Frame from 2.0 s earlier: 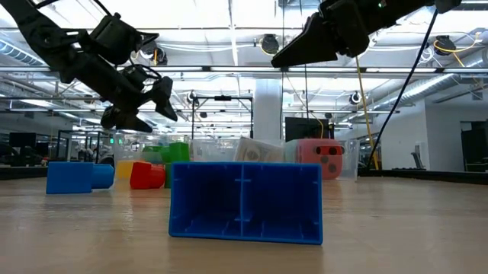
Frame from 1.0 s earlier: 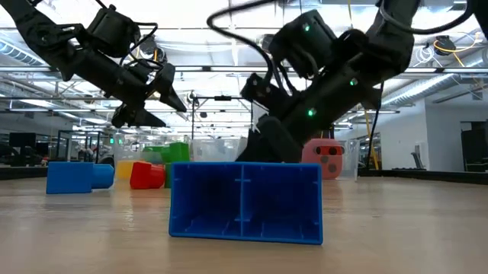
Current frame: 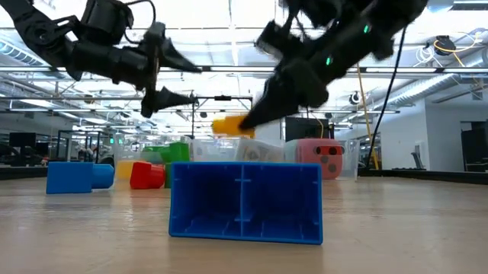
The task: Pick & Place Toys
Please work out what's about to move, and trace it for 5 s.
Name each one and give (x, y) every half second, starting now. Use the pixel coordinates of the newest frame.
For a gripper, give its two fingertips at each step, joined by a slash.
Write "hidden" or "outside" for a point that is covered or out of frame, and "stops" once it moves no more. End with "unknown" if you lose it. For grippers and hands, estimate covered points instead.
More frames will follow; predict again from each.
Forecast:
yellow toy block: (234, 126) (239, 72) (241, 61) (244, 60) (215, 76) (167, 111) hidden hidden hidden hidden hidden
robot's left gripper: (195, 102)/(202, 73) (208, 76)/(209, 38) (248, 76)/(253, 34) (253, 71)/(256, 49) (234, 79)/(239, 68) (166, 114)/(175, 112) (136, 139)/(159, 134) (155, 139)/(177, 129) (200, 84)/(206, 62) stops
robot's right gripper: (242, 126)/(243, 126) (248, 67)/(249, 65) (251, 63)/(252, 60) (252, 62)/(253, 59) (260, 72)/(264, 66) (273, 68)/(277, 65) (268, 66)/(272, 64) (266, 67)/(267, 67) (258, 108)/(245, 113) (234, 179)/(224, 175) (230, 176)/(225, 174)

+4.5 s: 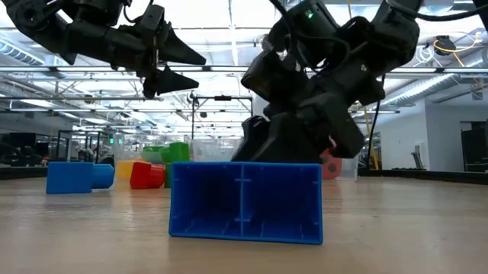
dark green toy block: hidden hidden hidden (241, 66) (239, 68) (237, 69) (211, 102) (172, 119) (162, 140) hidden hidden
robot's left gripper: (200, 84)/(206, 61) (199, 85)/(206, 60) (199, 85)/(206, 55) (204, 75)/(209, 40) (247, 78)/(256, 43) (253, 70)/(257, 56) (221, 106)/(225, 102) (166, 124)/(171, 122) (159, 134)/(174, 127) (182, 109)/(193, 92) (186, 90)/(189, 65)
robot's right gripper: (234, 179)/(224, 175) (230, 176)/(225, 174) (248, 120)/(244, 117) (246, 65)/(248, 59) (246, 63)/(247, 57) (246, 65)/(248, 58) (265, 72)/(268, 65) (281, 68)/(284, 66) (277, 64)/(279, 65) (283, 40)/(268, 68) (193, 91)/(193, 121)

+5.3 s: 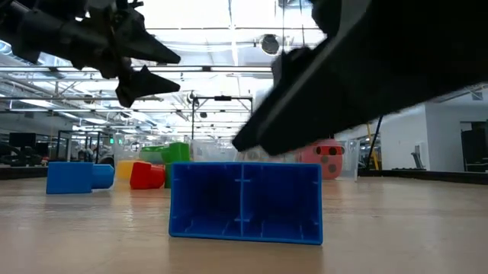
large blue double block: (246, 202) (221, 196) (215, 107) (218, 56) (211, 47) (202, 60) (178, 102) (149, 134) (148, 144) stops
robot's left gripper: (180, 87)/(180, 59) (177, 83)/(174, 53) (176, 84)/(174, 53) (187, 89)/(189, 51) (214, 58)/(211, 16) (222, 62)/(221, 44) (179, 113)/(184, 110) (150, 136)/(161, 138) (157, 129)/(170, 122) (170, 75)/(172, 56) (164, 66)/(162, 43)
robot's right gripper: (249, 124)/(233, 136) (231, 221)/(230, 205) (227, 175)/(217, 169) (225, 56)/(229, 45) (212, 68)/(219, 52) (209, 64)/(218, 46) (223, 51)/(239, 42) (224, 64)/(237, 58) (221, 54)/(234, 51) (230, 111)/(233, 116) (222, 174)/(221, 170)

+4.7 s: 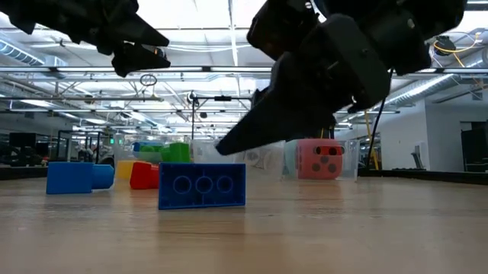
dark blue rectangular brick: (202, 185) (196, 183) (189, 182) (186, 138) (195, 68) (198, 44) (197, 48) (186, 55) (169, 83) (159, 114) hidden
robot's left gripper: (171, 64)/(170, 43) (160, 72)/(156, 46) (160, 72)/(157, 48) (163, 50)/(161, 31) (174, 42)/(163, 15) (191, 61)/(184, 50) (209, 60)/(204, 50) (208, 55)/(208, 50) (174, 90)/(178, 88) (164, 129)/(179, 124) (172, 115)/(179, 91)
robot's right gripper: (221, 140)/(220, 145) (222, 173)/(219, 169) (214, 170)/(213, 169) (212, 165)/(212, 165) (225, 41)/(225, 41) (221, 54)/(222, 54) (218, 49)/(218, 49) (223, 52)/(226, 54) (232, 50)/(240, 57) (241, 50)/(247, 59) (241, 53)/(246, 58)

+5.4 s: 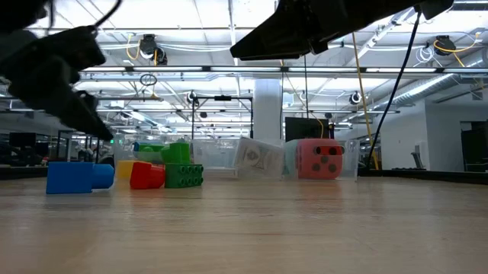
blue single-stud block: (79, 177) (80, 177) (82, 177) (114, 96) (156, 53) (157, 57) (168, 45) (164, 77) (150, 125) hidden hidden
robot's left gripper: (114, 137)/(99, 122) (84, 173)/(66, 170) (93, 189)/(79, 191) (124, 115)/(115, 95) (168, 70)/(161, 45) (174, 72)/(168, 47) (186, 42)/(181, 23) (161, 89)/(167, 87) (154, 141)/(160, 141) (149, 135)/(168, 136) (165, 96)/(166, 80)
robot's right gripper: (235, 52)/(241, 57) (235, 50)/(241, 56) (233, 43)/(237, 52) (222, 60)/(224, 59) (161, 63)/(170, 54) (160, 44)/(165, 39) (200, 2)/outside (245, 33)/(254, 36) (257, 82)/(263, 85) (253, 72)/(259, 78) (252, 63)/(258, 71)

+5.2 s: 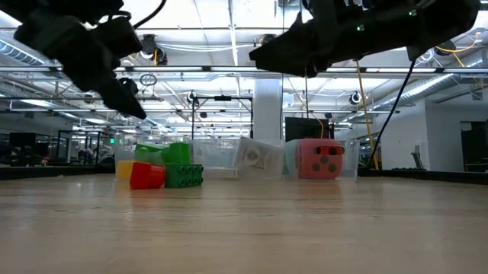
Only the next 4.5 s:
red toy block: (147, 176) (148, 176) (149, 176) (148, 177) (143, 178) (145, 175) (159, 118) (155, 85) (154, 116) (165, 137)
robot's left gripper: (148, 114)/(135, 99) (160, 139)/(136, 143) (154, 181)/(132, 191) (145, 184)/(127, 180) (156, 167)/(124, 169) (168, 185)/(136, 192) (175, 144)/(161, 138) (159, 82)/(165, 78) (153, 125)/(164, 123) (158, 138)/(180, 134)
robot's right gripper: (253, 57)/(258, 66) (253, 42)/(257, 52) stops

